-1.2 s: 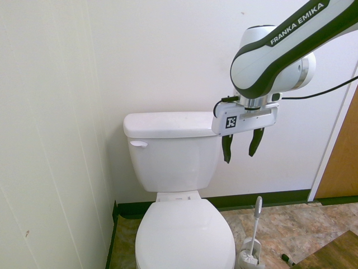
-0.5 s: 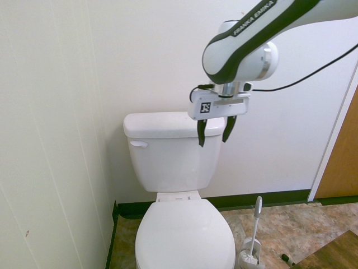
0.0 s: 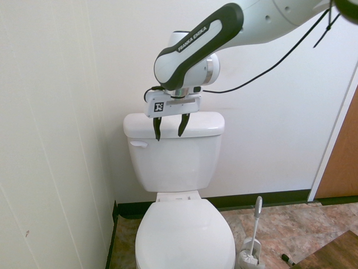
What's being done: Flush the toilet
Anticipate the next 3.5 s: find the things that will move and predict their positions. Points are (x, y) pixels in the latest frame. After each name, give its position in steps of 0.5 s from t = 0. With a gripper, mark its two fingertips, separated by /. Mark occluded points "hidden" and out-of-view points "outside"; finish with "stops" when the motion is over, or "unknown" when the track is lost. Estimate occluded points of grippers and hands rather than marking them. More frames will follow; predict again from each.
robot gripper: (158, 140)/(180, 136) (145, 141)/(162, 137) (134, 141)/(146, 138) (135, 140)/(139, 139) (135, 144)/(136, 144) (134, 149)/(135, 149) (136, 145)/(138, 145) (145, 137)/(146, 137)

